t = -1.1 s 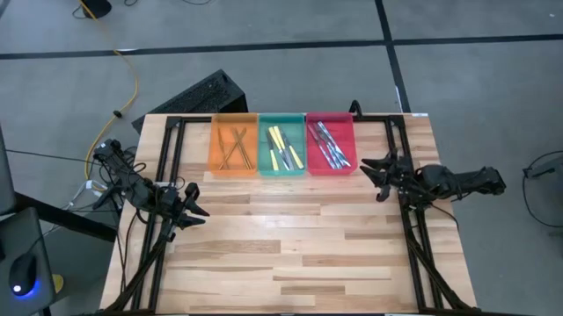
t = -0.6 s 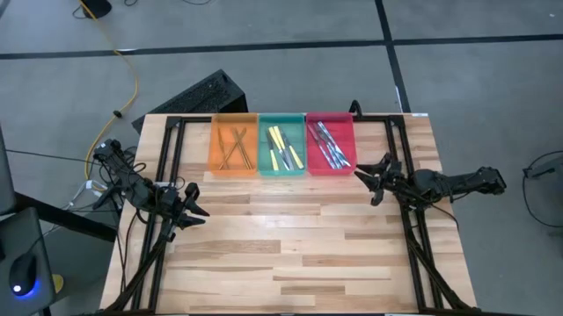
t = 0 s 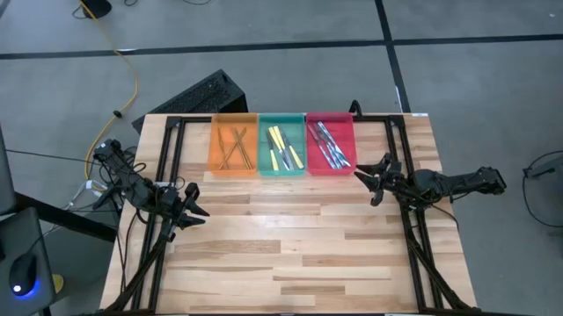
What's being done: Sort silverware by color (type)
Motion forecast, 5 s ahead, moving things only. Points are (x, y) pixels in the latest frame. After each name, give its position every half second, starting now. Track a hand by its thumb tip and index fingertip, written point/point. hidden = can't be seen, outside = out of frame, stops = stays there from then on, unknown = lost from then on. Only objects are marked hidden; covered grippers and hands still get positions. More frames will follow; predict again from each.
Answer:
human hand: outside outside outside outside outside outside outside (2, 303)/(13, 288) (13, 263)/(32, 259) (13, 263)/(35, 260) (14, 263)/(37, 261)

